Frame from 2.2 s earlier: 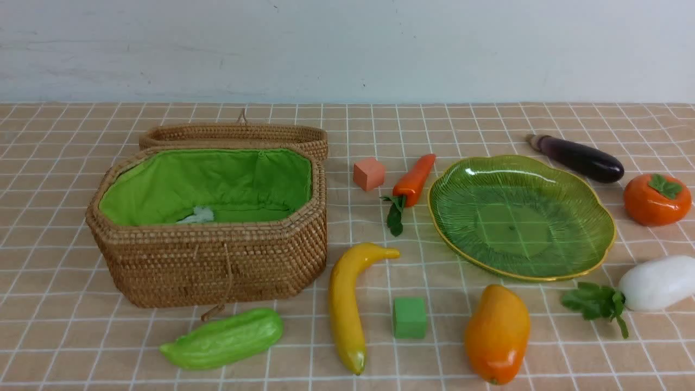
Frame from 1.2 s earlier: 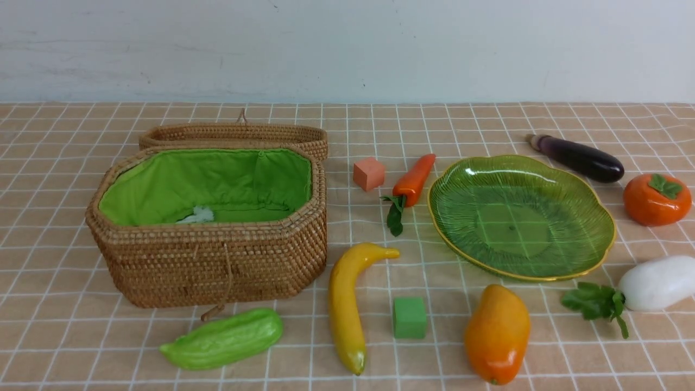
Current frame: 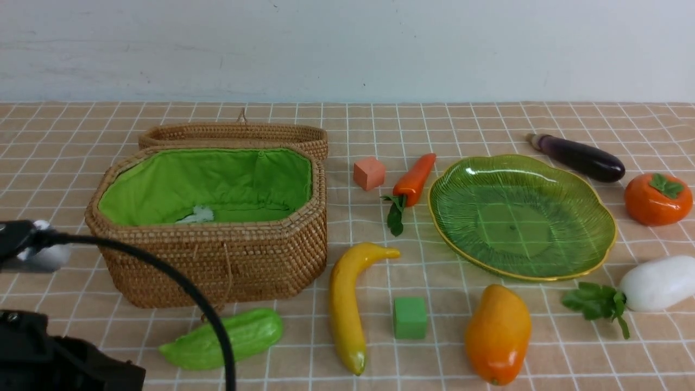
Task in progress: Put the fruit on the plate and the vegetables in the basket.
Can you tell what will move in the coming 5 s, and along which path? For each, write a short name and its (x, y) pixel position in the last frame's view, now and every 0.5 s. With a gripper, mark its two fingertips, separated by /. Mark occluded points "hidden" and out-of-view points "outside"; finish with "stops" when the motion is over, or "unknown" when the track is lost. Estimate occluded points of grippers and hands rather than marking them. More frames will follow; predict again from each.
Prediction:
green cucumber: (224, 339) (224, 339) (224, 339) (224, 339) (224, 340) (224, 348) (223, 365) (208, 358) (205, 222) hidden hidden
robot's left gripper: (131, 385)/(131, 385) (158, 374)/(158, 374) (220, 317)/(237, 358) (238, 300)/(242, 347) (252, 315)/(253, 361) (255, 332)/(254, 368) (253, 350)/(252, 390) (247, 383)/outside (235, 126)/(260, 169) (244, 139)/(264, 185) (290, 225)/(310, 233)

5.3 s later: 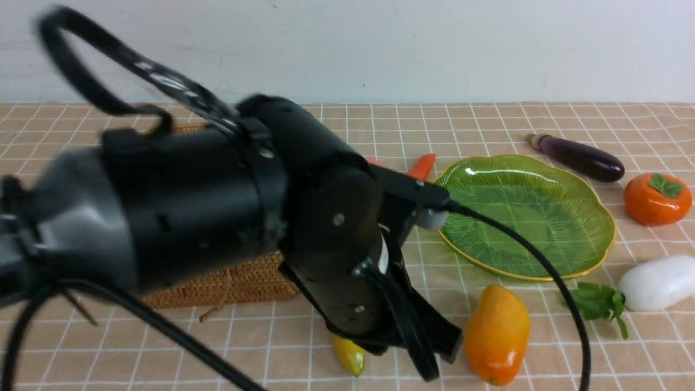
yellow banana: (349, 301) (349, 301) (364, 310) (362, 313) (462, 182) (548, 181) (516, 214) (504, 219) stops
robot's left gripper: (379, 336)/(380, 337) (327, 307)/(370, 321) (338, 318)/(364, 325) (330, 321)/(356, 328) (421, 203)/(452, 210) (511, 192)/(537, 202) (496, 190)/(535, 207) (439, 169)/(453, 174) (401, 171)/(425, 179) (388, 200)/(403, 205) (375, 126)/(375, 126)
robot's right gripper: outside outside outside outside outside outside outside outside outside outside (689, 305)/outside

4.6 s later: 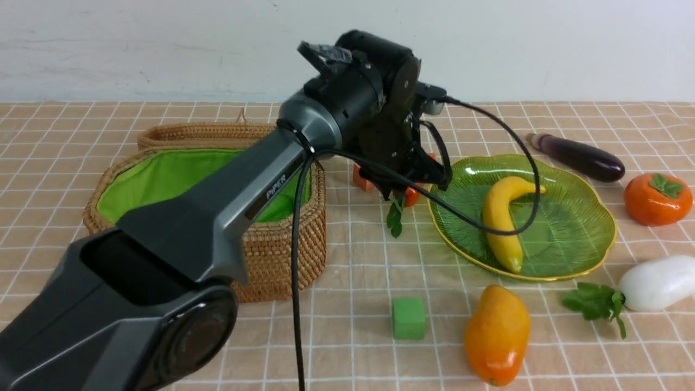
orange mango: (497, 335) (497, 335) (497, 335) (519, 317) (573, 272) (596, 220) (574, 220) (557, 215) (540, 210) (544, 210) (553, 209)
robot's left gripper: (390, 188)/(400, 191) (350, 131)/(350, 131) (165, 245)/(165, 245) (70, 323)/(70, 323) (82, 360)/(82, 360) (159, 298)/(159, 298) (163, 268)/(163, 268) (178, 272)/(178, 272) (178, 274)/(178, 274) (184, 279)/(184, 279) (184, 279)/(185, 281)
robot's right gripper: outside (655, 306)/(674, 302) (518, 311)/(556, 313) (478, 333)/(534, 345) (503, 320)/(559, 330) (564, 186)/(611, 188) (517, 163)/(559, 174) (392, 166)/(427, 169) (379, 177)/(417, 183) (380, 178)/(418, 182) (380, 189)/(417, 192)

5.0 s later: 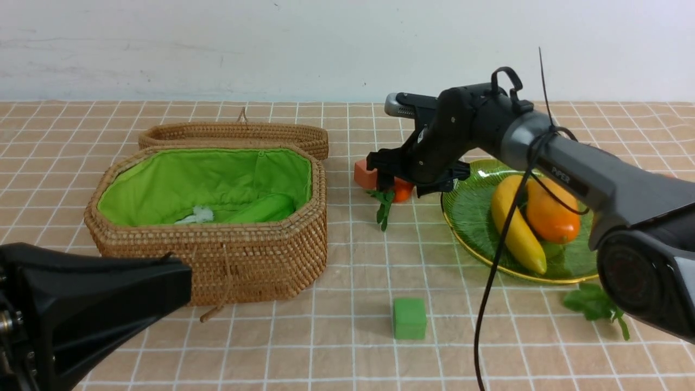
orange carrot with leaves: (403, 185) (405, 184) (408, 183) (427, 148) (264, 166) (225, 197) (231, 219) hidden hidden hidden hidden
robot's left gripper: (184, 279)/(185, 280) (184, 280)/(186, 281) (184, 280)/(186, 281) (182, 273)/(184, 275) (130, 235)/(133, 236) (104, 237)/(108, 238) (113, 232)/(117, 233) (150, 256)/(153, 258) (182, 266)/(185, 269) (207, 260)/(210, 263) (211, 262)/(215, 265)
robot's right gripper: (380, 188)/(417, 191) (383, 192)/(409, 194) (384, 193)/(410, 195) (400, 154)/(431, 151) (255, 190)/(260, 158) (237, 187)/(243, 144) (384, 50)/(401, 31) (667, 170)/(680, 170) (588, 129)/(620, 124) (563, 150)/(591, 142) (563, 165)/(587, 157)

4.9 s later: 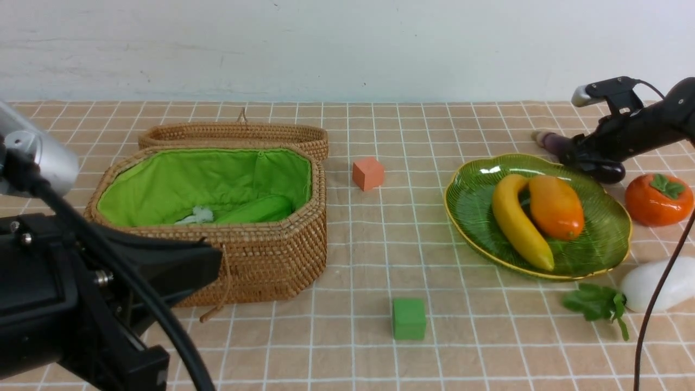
purple eggplant: (582, 157) (593, 147) (603, 15) (203, 112) (218, 171) (230, 219) stops
white radish with leaves: (647, 288) (647, 288) (647, 288) (647, 288) (647, 288) (647, 288) (647, 288) (647, 288) (652, 283) (673, 293) (627, 214)
robot's left gripper: (211, 262)/(214, 265) (214, 263)/(217, 266) (166, 233)/(170, 236) (72, 233)/(76, 235) (73, 222)/(78, 224) (77, 189)/(82, 191) (80, 175)/(84, 177) (81, 176)/(85, 178) (83, 178)/(85, 179) (86, 183)/(88, 184) (87, 197)/(89, 198)
robot's right gripper: (561, 165)/(587, 157) (573, 149)/(592, 143) (539, 5)/(562, 2) (189, 135)/(207, 109) (192, 177)/(218, 127) (428, 45)/(434, 40) outside (675, 201)/outside (645, 264)/(692, 292) (645, 281)/(689, 304) (594, 204)/(638, 217)

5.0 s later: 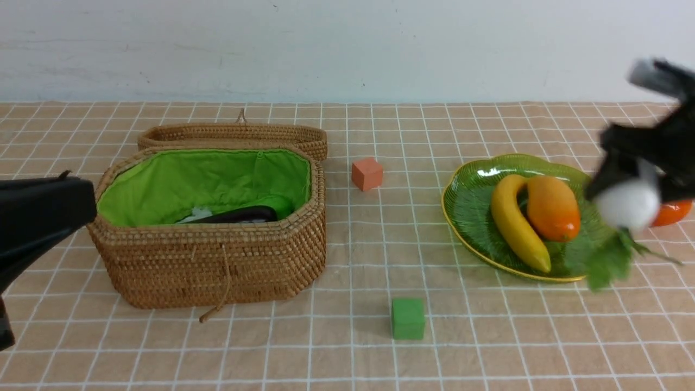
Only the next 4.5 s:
white radish with leaves: (627, 214) (225, 78) (208, 170) (204, 188) stops
orange persimmon: (657, 200) (657, 200) (657, 200) (657, 200) (657, 200) (657, 200) (646, 195) (640, 190) (665, 157) (617, 197)
robot's left gripper: (87, 197)/(89, 198) (93, 208)/(95, 209) (94, 200)/(96, 201) (103, 182)/(104, 182) (143, 189)/(143, 189) (191, 132)/(191, 132) (192, 135)/(192, 135) stops
robot's right gripper: (594, 204)/(638, 217) (201, 117)/(225, 81) (227, 126)/(257, 76) (630, 47)/(631, 47) outside (670, 179)/outside (635, 178)/(669, 200) (625, 182)/(653, 197) (650, 148)/(681, 165) (587, 205)/(628, 214)

